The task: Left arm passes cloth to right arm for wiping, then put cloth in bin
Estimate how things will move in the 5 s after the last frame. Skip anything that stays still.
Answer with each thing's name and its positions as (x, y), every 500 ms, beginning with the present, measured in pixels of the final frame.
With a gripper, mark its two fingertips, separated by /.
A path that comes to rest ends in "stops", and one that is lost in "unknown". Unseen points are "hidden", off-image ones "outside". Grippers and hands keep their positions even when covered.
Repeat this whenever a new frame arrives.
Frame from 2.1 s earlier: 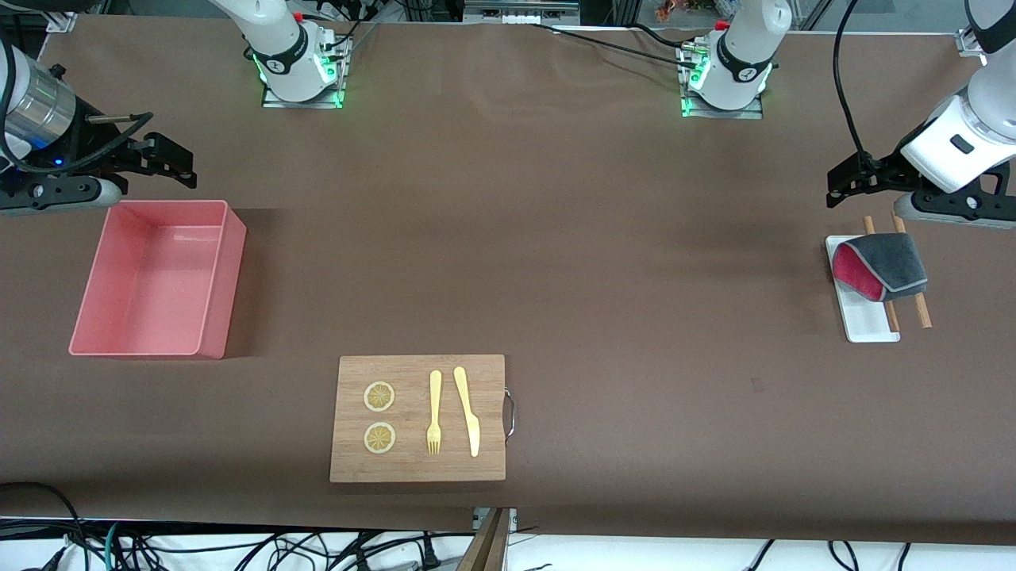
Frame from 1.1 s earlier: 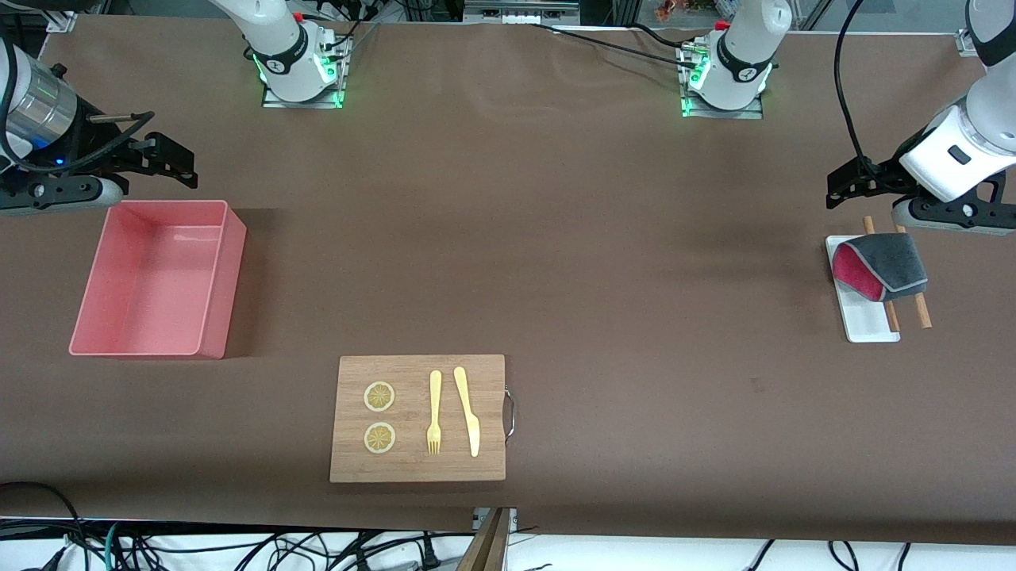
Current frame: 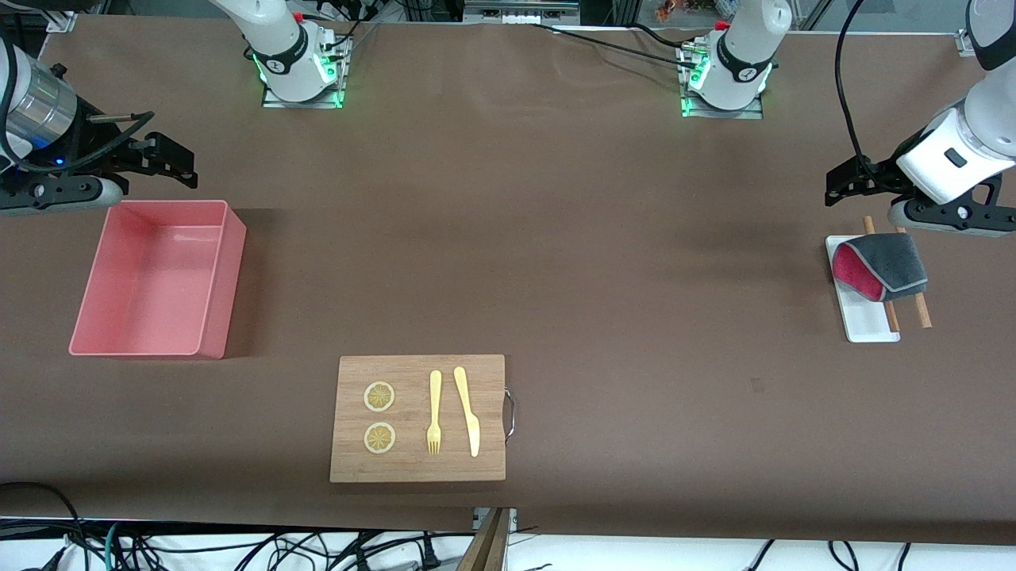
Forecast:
grey and red cloth: (879, 266) (879, 266) (879, 266) (879, 266) (879, 266) (879, 266) (879, 266) (876, 267) (841, 288) (696, 261) (602, 251)
robot's left gripper: (829, 200)/(890, 207) (834, 198)/(894, 213) (846, 190)/(903, 216) (877, 208)/(912, 250) (884, 261)/(900, 290) (890, 269)/(903, 296) (888, 273)/(896, 291) (891, 283)/(891, 284) (872, 257)/(872, 257) (743, 228)/(743, 229) (575, 214)/(577, 214)
robot's right gripper: (129, 188)/(192, 183) (129, 188)/(192, 183) (129, 188)/(192, 183) (129, 188)/(192, 183) (129, 188)/(192, 182) (131, 186)/(193, 180) (131, 186)/(194, 180) (131, 186)/(194, 180) (142, 193)/(203, 187) (213, 203)/(259, 172) (331, 224)/(355, 174)

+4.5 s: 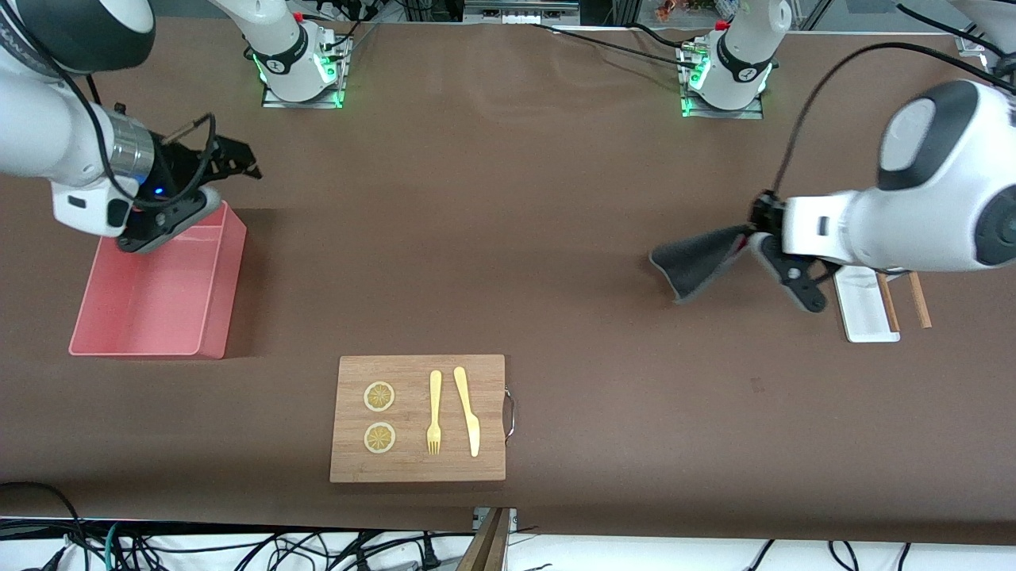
grey and red cloth: (698, 262) (605, 251) (511, 241) (456, 238) (458, 245) (457, 245) (439, 236) (402, 230) (353, 234) (303, 257) (297, 278)
robot's left gripper: (747, 229)/(747, 230) (579, 214)/(580, 214) (467, 194)/(468, 195) (429, 190)/(429, 190) (429, 191)/(430, 192) (430, 194)/(431, 194) (416, 184)/(417, 184) (408, 183)/(433, 193) (475, 243)/(524, 260) (619, 301)/(673, 320) (742, 273)/(800, 296)
robot's right gripper: (210, 204)/(257, 174) (327, 224)/(351, 174) (419, 245)/(437, 192) (425, 264)/(445, 211) (432, 259)/(447, 219) (447, 239)/(448, 238) (436, 221)/(437, 220) (398, 216)/(398, 215) (341, 223)/(342, 222) (295, 237)/(296, 236) (290, 246)/(291, 245)

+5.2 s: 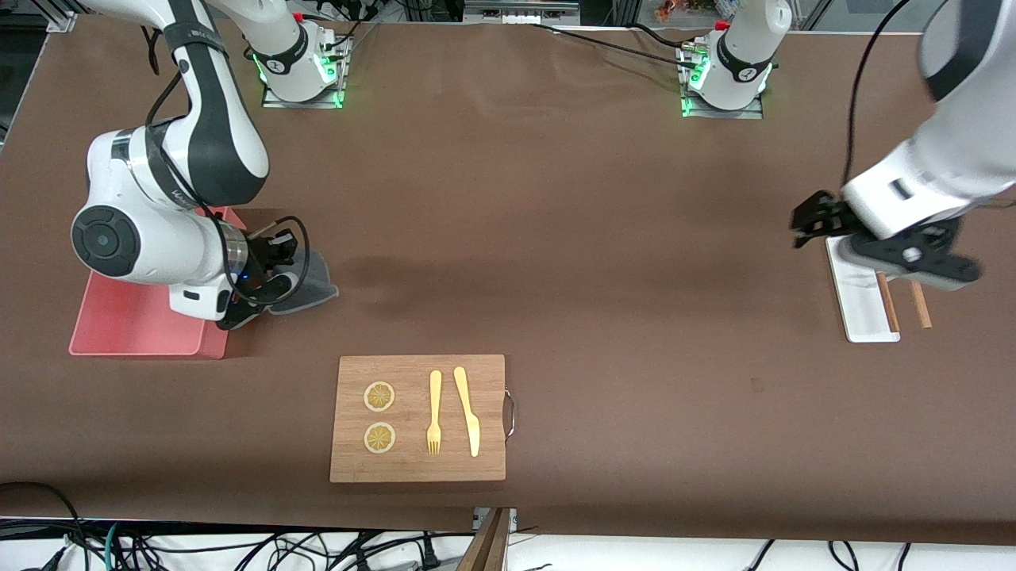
grey and red cloth: (300, 282) (288, 266) (295, 277) (325, 281) (382, 279) (449, 278) (432, 273) (367, 276) (289, 281) (234, 276) (174, 267)
robot's left gripper: (800, 242)/(866, 260) (861, 213)/(924, 221) (854, 208)/(918, 217) (848, 207)/(912, 217) (848, 206)/(912, 216) (847, 205)/(911, 216) (847, 205)/(911, 215) (845, 205)/(908, 215) stops
robot's right gripper: (285, 260)/(286, 260) (276, 248)/(277, 248) (290, 253)/(291, 252) (341, 258)/(342, 258) (401, 251)/(401, 251) (466, 250)/(467, 250) (431, 258)/(432, 258) (353, 272)/(354, 272) (257, 280)/(258, 280) (220, 270)/(221, 270) (154, 250)/(155, 250)

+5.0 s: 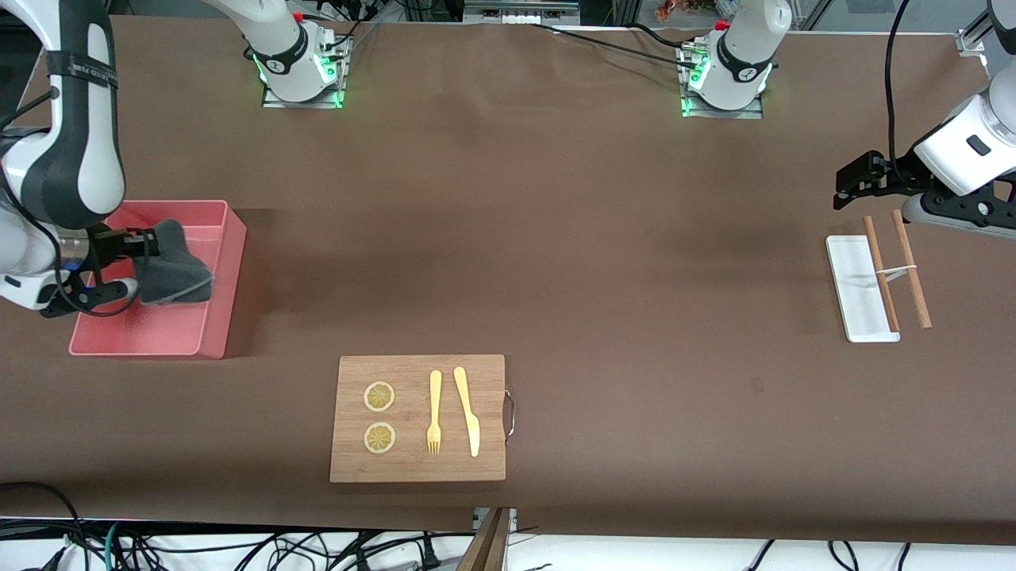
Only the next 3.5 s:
robot's right gripper: (152, 249)/(153, 249) (135, 249)/(136, 248) (147, 249)/(148, 249) (129, 249)/(150, 243) (114, 255)/(165, 242) (123, 204)/(177, 191) (131, 171)/(193, 158) (116, 173)/(178, 163)

